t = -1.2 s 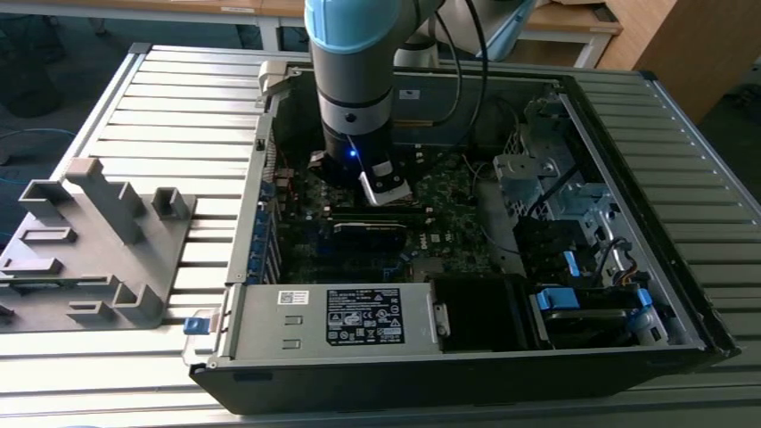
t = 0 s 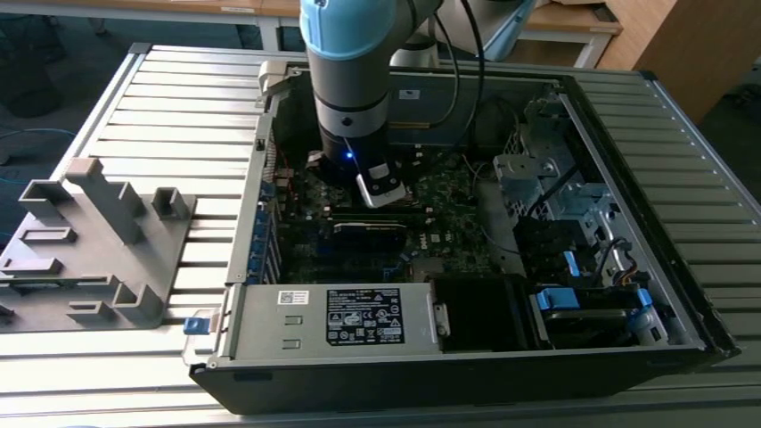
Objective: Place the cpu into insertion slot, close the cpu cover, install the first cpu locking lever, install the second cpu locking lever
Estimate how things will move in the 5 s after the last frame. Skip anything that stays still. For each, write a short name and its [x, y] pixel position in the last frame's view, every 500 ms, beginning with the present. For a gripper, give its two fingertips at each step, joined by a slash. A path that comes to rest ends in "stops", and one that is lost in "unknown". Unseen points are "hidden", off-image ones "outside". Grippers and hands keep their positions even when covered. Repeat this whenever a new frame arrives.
gripper: [358, 201]/[357, 201] [354, 203]/[354, 203] [354, 202]/[354, 202] [354, 198]/[354, 198] [355, 192]/[354, 192] [356, 190]/[355, 189] [360, 194]/[359, 194] [369, 193]/[368, 193] [377, 193]/[377, 193] [379, 188]/[379, 188] [380, 183]/[379, 183]

